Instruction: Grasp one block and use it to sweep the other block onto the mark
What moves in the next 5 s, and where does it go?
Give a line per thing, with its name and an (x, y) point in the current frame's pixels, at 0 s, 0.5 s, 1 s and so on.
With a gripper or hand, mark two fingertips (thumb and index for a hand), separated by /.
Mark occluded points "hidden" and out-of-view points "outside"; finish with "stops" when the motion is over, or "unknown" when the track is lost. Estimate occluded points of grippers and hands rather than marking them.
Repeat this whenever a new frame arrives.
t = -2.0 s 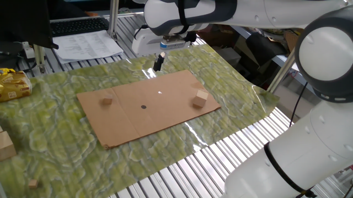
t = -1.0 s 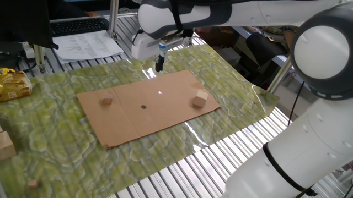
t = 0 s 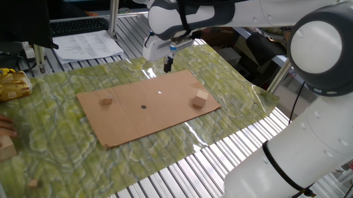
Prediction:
human hand: (1, 116)/(13, 122) (1, 116)/(14, 121) (2, 115)/(14, 120) (5, 116)/(17, 121) (8, 117)/(20, 122) (11, 116)/(23, 122) (14, 115)/(27, 122) (15, 115)/(28, 122) (13, 116)/(26, 123) (12, 118)/(24, 124) (11, 116)/(21, 122)
gripper: (167, 71)/(167, 71) (175, 72)/(175, 72) (178, 74)/(178, 74) (177, 75)/(177, 75) (178, 74)/(178, 74) (186, 74)/(186, 74) (195, 74)/(195, 74) (198, 76)/(198, 76) (197, 77)/(197, 77) (198, 77)/(198, 77) (207, 79)/(207, 79)

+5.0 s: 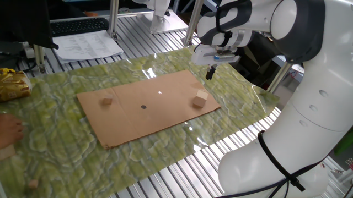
human hand: (11, 116)/(21, 122) (11, 116)/(21, 123) (11, 116)/(21, 123) (11, 116)/(21, 123) (11, 116)/(21, 123) (11, 116)/(21, 123) (11, 117)/(21, 123) (11, 117)/(21, 123) (18, 120)/(27, 129) stops
gripper: (208, 79)/(208, 79) (208, 80)/(208, 80) (207, 81)/(207, 81) (206, 81)/(206, 81) (201, 82)/(201, 82) (200, 86)/(200, 86) (201, 87)/(201, 87) (201, 87)/(201, 87) (201, 87)/(201, 87) (210, 90)/(192, 86) (212, 95)/(195, 90)

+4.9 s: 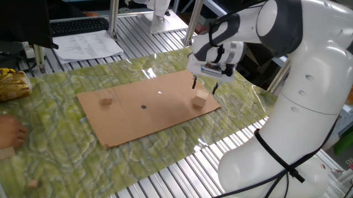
large wooden block: (200, 98) (200, 98) (200, 98) (200, 98) (200, 98) (200, 98) (200, 98) (200, 98) (197, 94) (191, 91) (188, 90)
gripper: (211, 93)/(194, 89) (212, 96)/(195, 91) (210, 99)/(194, 94) (210, 101)/(193, 96) (209, 102)/(193, 96) (209, 102)/(193, 96) (209, 102)/(193, 96) (209, 102)/(193, 96) (203, 97)/(194, 94) (195, 92)/(185, 90) (192, 90)/(183, 88)

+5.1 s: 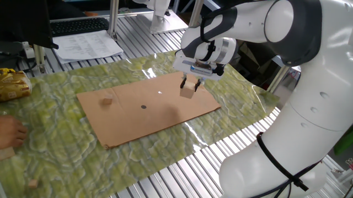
large wooden block: (188, 90) (189, 90) (187, 91) (174, 92) (162, 94) (149, 96) (145, 97) (138, 99) (122, 98) (114, 95) (114, 95)
gripper: (193, 90)/(183, 88) (194, 90)/(184, 89) (192, 90)/(182, 90) (180, 92)/(170, 92) (167, 95)/(156, 93) (152, 97)/(141, 95) (150, 97)/(139, 96) (143, 98)/(132, 98) (127, 97)/(115, 95) (119, 94)/(107, 92) (120, 94)/(108, 93)

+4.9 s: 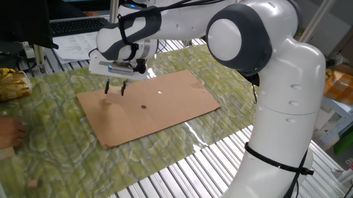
large wooden block: (114, 95) (113, 95) (106, 94) (102, 93) (98, 92) (97, 93) (97, 94) (102, 93) (113, 91) (114, 90) (103, 91)
small wooden block: (108, 100) (108, 100) (108, 100) (108, 100) (108, 100) (108, 100) (108, 100) (110, 100) (114, 100) stops
gripper: (120, 94)/(108, 93) (119, 94)/(107, 92) (112, 94)/(100, 91) (110, 93)/(98, 89) (103, 94)/(92, 90) (103, 94)/(92, 90) (103, 95)/(91, 91) (107, 94)/(95, 91) (120, 90)/(108, 89) (123, 90)/(111, 88) (114, 91)/(103, 89)

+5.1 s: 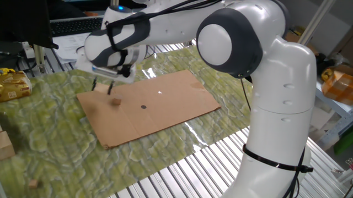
large wooden block: (100, 92) (95, 95) (97, 96) (98, 92) (100, 87) (104, 91) (111, 92) (116, 93) (112, 94) (113, 95) (121, 93)
small wooden block: (116, 101) (116, 101) (116, 101) (116, 101) (116, 101) (116, 101) (120, 101) (125, 101) (125, 102) (127, 101) (131, 101)
gripper: (111, 92)/(99, 89) (102, 96)/(90, 92) (103, 97)/(91, 93) (104, 93)/(92, 90) (107, 87)/(95, 84) (110, 91)/(99, 88) (118, 93)/(106, 91) (122, 92)/(110, 92) (115, 95)/(103, 94) (123, 93)/(112, 93) (125, 92)/(114, 92)

